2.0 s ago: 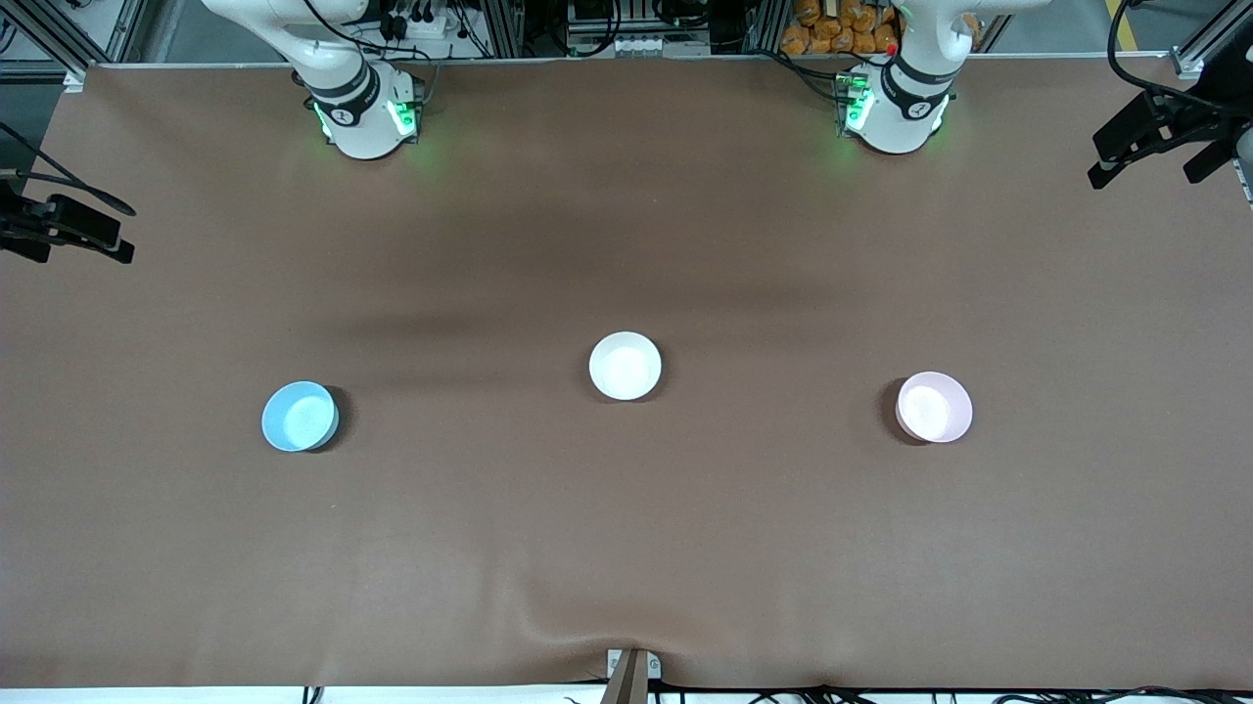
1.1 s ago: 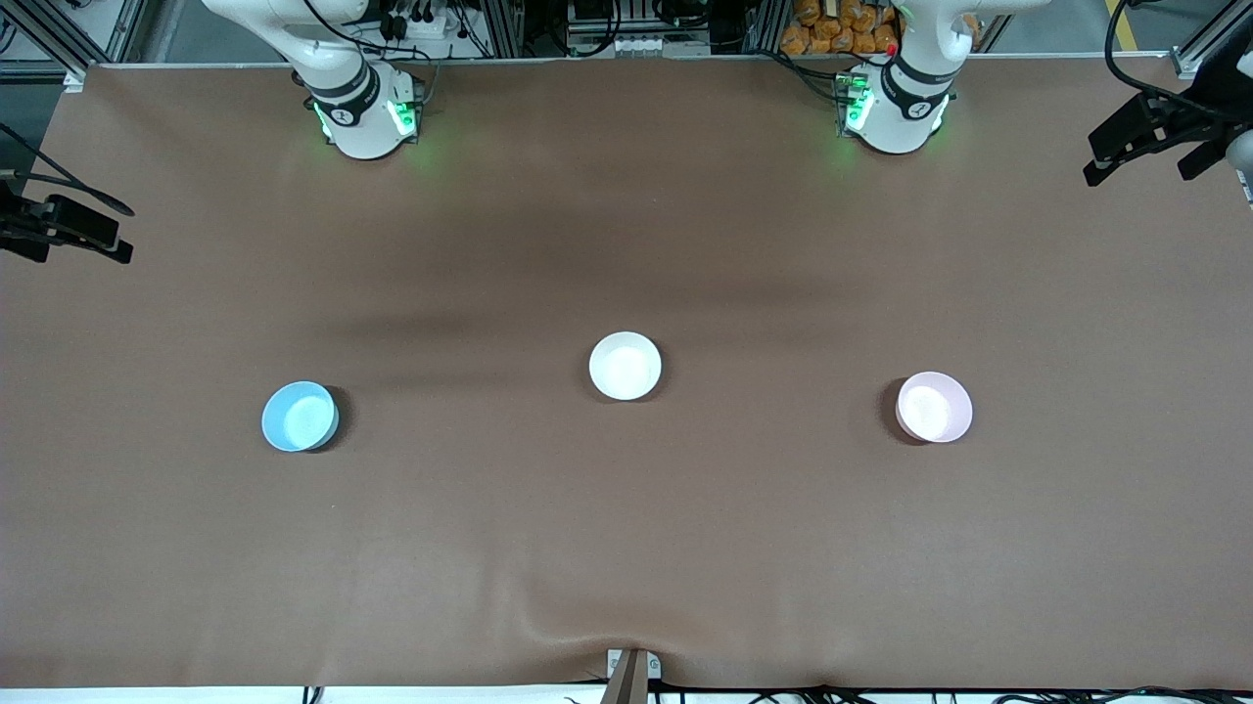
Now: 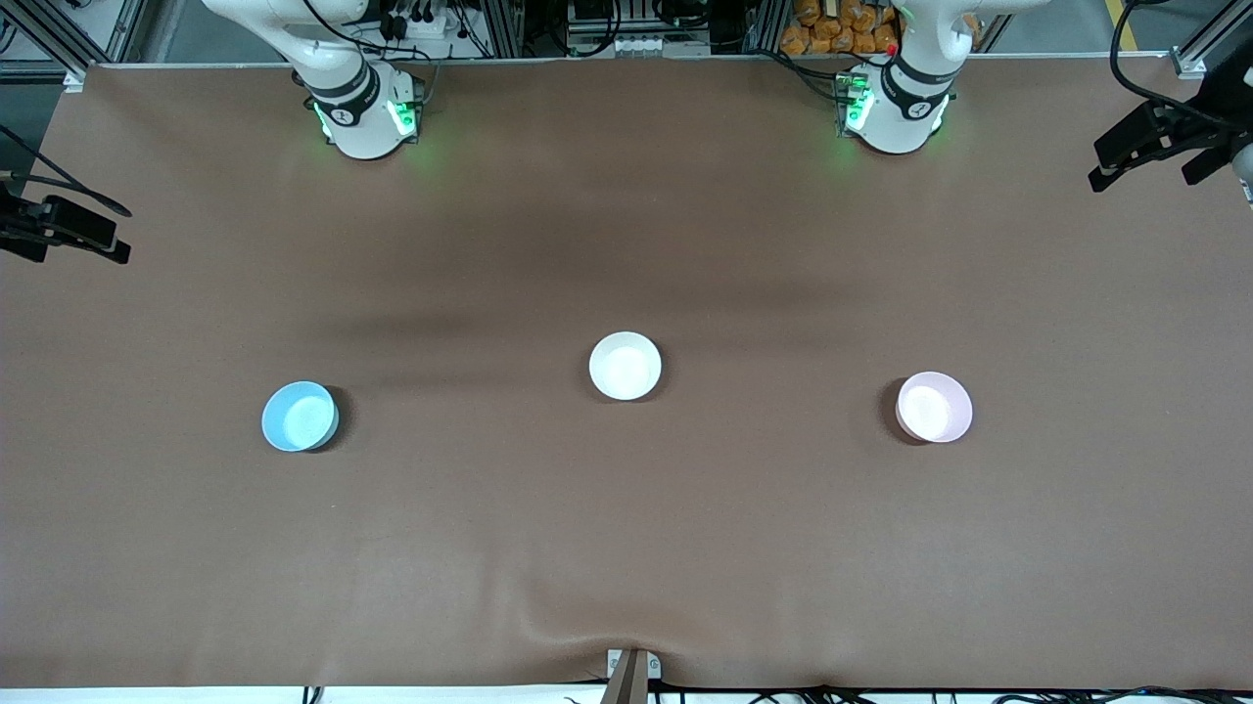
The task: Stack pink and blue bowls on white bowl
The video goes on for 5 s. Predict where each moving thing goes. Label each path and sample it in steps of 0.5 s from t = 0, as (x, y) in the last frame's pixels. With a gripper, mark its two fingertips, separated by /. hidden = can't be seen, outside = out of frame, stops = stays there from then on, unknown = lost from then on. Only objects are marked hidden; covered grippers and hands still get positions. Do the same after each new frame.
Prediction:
pink bowl: (934, 407) (934, 407) (934, 407) (934, 407) (934, 407) (933, 408) (928, 413) (895, 415) (795, 394) (673, 364) (632, 357)
robot's left gripper: (1096, 186)/(1181, 179) (1073, 247)/(1155, 240) (995, 355)/(1062, 350) (960, 396)/(1015, 389) (952, 405)/(994, 399) (947, 404)/(979, 399) (960, 407)/(962, 407) (934, 419)/(935, 419) (832, 397)/(833, 397) (697, 359)/(699, 358) (655, 347)/(657, 347)
robot's right gripper: (48, 255)/(124, 256) (48, 255)/(125, 256) (49, 256)/(126, 257) (63, 268)/(138, 269) (85, 301)/(156, 303) (83, 307)/(154, 309) (88, 313)/(158, 315) (92, 315)/(162, 317) (101, 323)/(169, 326) (152, 365)/(212, 369) (188, 397)/(241, 403)

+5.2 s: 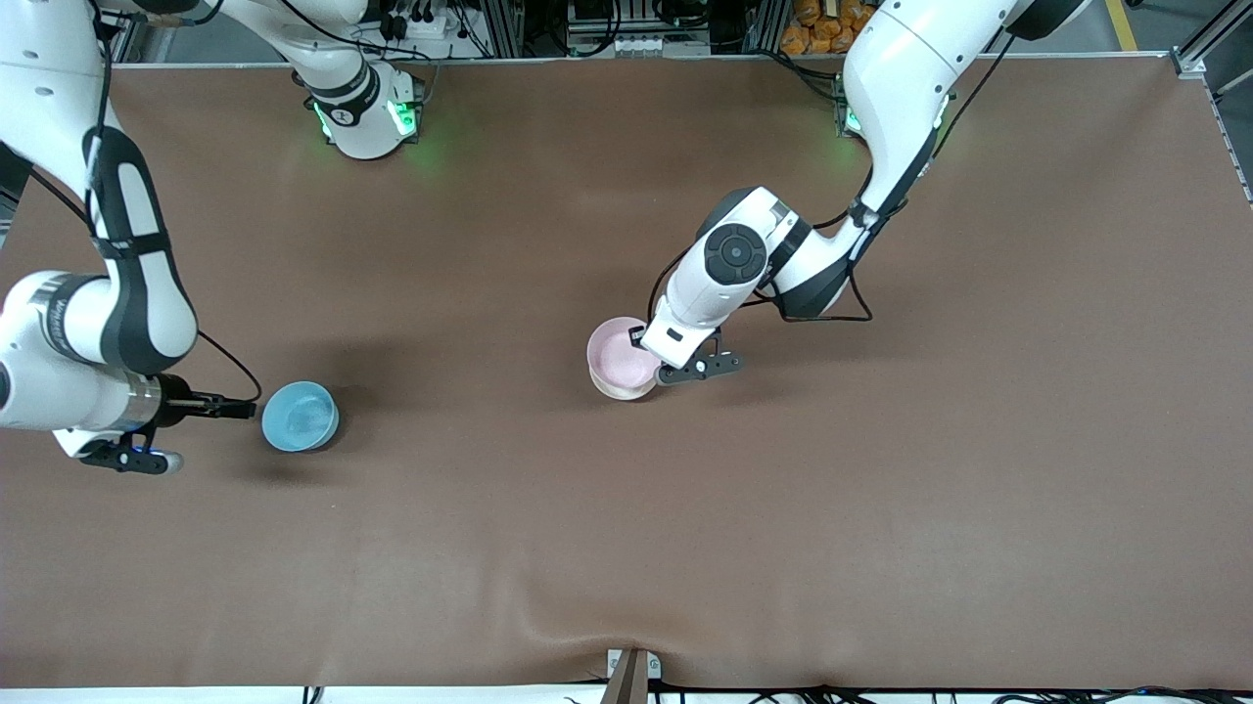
blue bowl: (300, 417) (300, 417) (300, 417) (303, 415) (316, 408) (349, 400) (474, 385) (557, 375) (585, 371) (605, 367) (624, 364)
robot's left gripper: (655, 347)/(656, 346) (653, 350)/(655, 350) (643, 362)/(665, 357) (786, 381)/(844, 356) (971, 345)/(1039, 324) (1011, 302)/(1085, 282) (1043, 273)/(1122, 256) (1093, 260)/(1177, 246) (1096, 245)/(1179, 230) stops
robot's right gripper: (199, 402)/(249, 409) (229, 413)/(277, 420) (253, 410)/(291, 417) (273, 413)/(276, 414) (268, 409)/(269, 409) (318, 397)/(320, 397) (455, 373)/(457, 374) (536, 358)/(537, 359) (585, 344)/(587, 345) (603, 343)/(605, 344) (587, 336)/(611, 354)

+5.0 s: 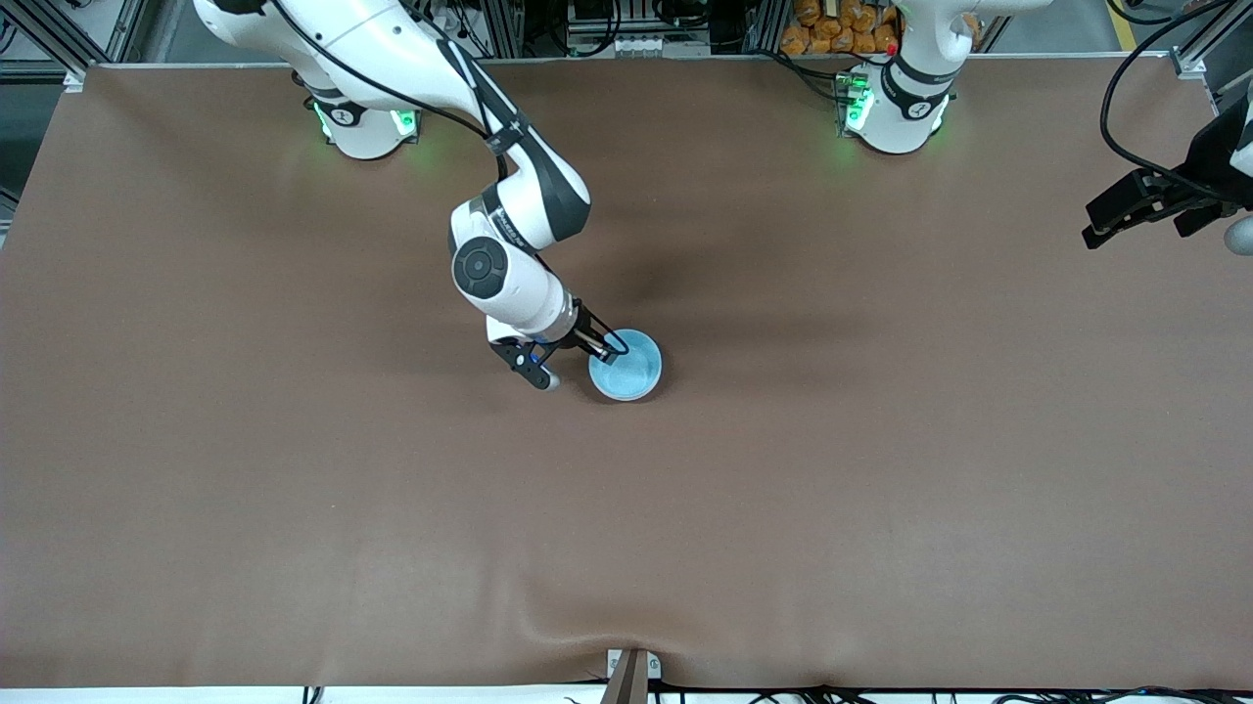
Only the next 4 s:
robot's right gripper: (589, 337)/(611, 353) (476, 328)/(520, 356) (320, 350)/(367, 370) (179, 332)/(232, 340) (110, 286)/(179, 288) (89, 276)/(162, 277) (66, 262)/(142, 262) stops

